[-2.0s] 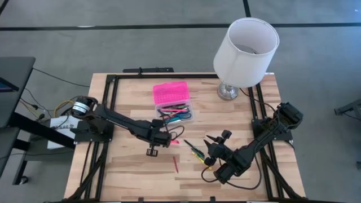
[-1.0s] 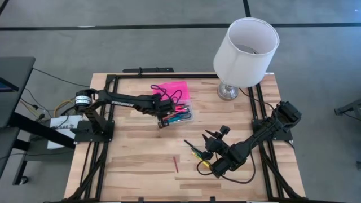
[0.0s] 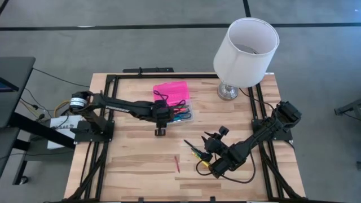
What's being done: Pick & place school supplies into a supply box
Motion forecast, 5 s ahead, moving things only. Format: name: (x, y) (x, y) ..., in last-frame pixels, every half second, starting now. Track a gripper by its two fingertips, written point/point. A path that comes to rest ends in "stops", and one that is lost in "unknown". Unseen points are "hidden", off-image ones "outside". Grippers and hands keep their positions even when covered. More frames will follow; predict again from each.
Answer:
robot's left gripper: (166, 117)/(166, 122) (161, 126)/(161, 131) (148, 140)/(147, 145) (144, 142)/(143, 147) stops
robot's right gripper: (202, 136)/(205, 132) (202, 139)/(204, 136) (192, 148)/(193, 144) (192, 149)/(194, 145) (192, 147)/(194, 144) (190, 144)/(191, 141) (189, 145)/(190, 141) (187, 143)/(189, 140) (190, 143)/(192, 140) (195, 144)/(197, 141) (200, 145)/(202, 142)

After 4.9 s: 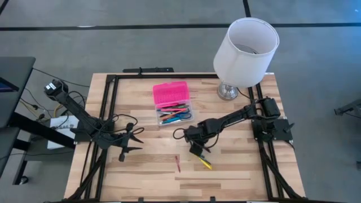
robot's right gripper: (199, 145)/(201, 142) (203, 144)/(204, 142) (203, 143)/(204, 143) (202, 142)/(203, 142) (193, 139)/(193, 139) (178, 121)/(178, 120) (173, 108)/(173, 108) (175, 107)/(175, 106) (175, 108)/(175, 106) (173, 111)/(175, 108) (180, 121)/(180, 118)

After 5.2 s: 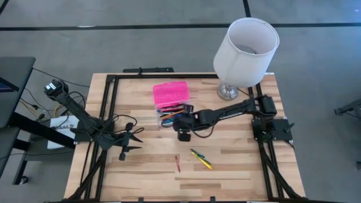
robot's left gripper: (143, 143)/(142, 147) (144, 143)/(143, 147) (149, 147)/(148, 152) (159, 156)/(157, 161) (171, 170)/(168, 174) (176, 164)/(172, 168) (178, 162)/(175, 165) (179, 164)/(176, 167) (180, 162)/(176, 165) (177, 159)/(174, 162) (176, 158)/(174, 161)
robot's right gripper: (180, 123)/(180, 119) (187, 131)/(187, 126) (199, 148)/(199, 144) stops

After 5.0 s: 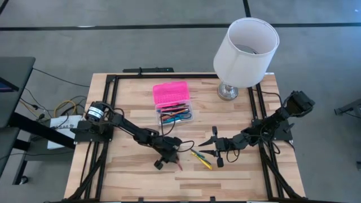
red crayon: (179, 164) (179, 162) (176, 160) (166, 154) (163, 152) (162, 152) hidden hidden hidden hidden hidden
robot's left gripper: (176, 158)/(174, 161) (174, 158)/(174, 159) (174, 159)/(173, 160) (160, 152)/(160, 152) (156, 151)/(155, 152) (155, 151)/(154, 152) (150, 150)/(150, 150) (150, 148)/(150, 149) (155, 143)/(155, 144) (163, 129)/(163, 130) (164, 115)/(164, 116)

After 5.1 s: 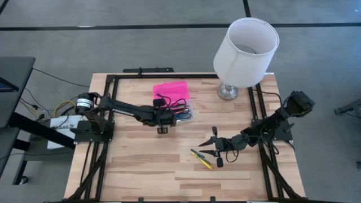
dark gray crayon: (196, 153) (196, 153) (196, 153) (196, 153) (196, 153) (196, 153) (196, 153) (196, 153) (196, 153) (203, 141) (211, 127)
robot's left gripper: (165, 114)/(165, 115) (166, 110)/(167, 112) (166, 112)/(166, 115) (160, 125)/(159, 129) (148, 135)/(148, 139) (143, 143)/(142, 147) (140, 148)/(139, 152) stops
robot's right gripper: (199, 151)/(199, 147) (199, 151)/(199, 147) (199, 151)/(199, 147) (199, 151)/(199, 147) (199, 148)/(199, 143) (192, 149)/(192, 144) (190, 160)/(191, 156) (197, 164)/(199, 160) (199, 160)/(200, 156) stops

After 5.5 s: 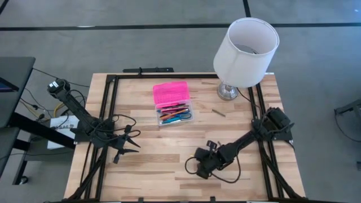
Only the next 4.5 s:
yellow pencil: (201, 160) hidden hidden hidden hidden (173, 112) (173, 114) (174, 116) stops
dark gray crayon: (219, 113) (221, 109) (223, 106) (225, 102) hidden hidden hidden hidden hidden (225, 102)
green crayon: (222, 147) (230, 143) (237, 140) (245, 137) (248, 134) stops
robot's right gripper: (202, 161)/(202, 160) (202, 161)/(202, 160) (200, 160)/(200, 160) (185, 147)/(185, 146) (175, 117)/(175, 117) (174, 112)/(174, 112) (174, 112)/(174, 110) (174, 114)/(176, 109) (185, 122)/(186, 119) (212, 118)/(214, 115)

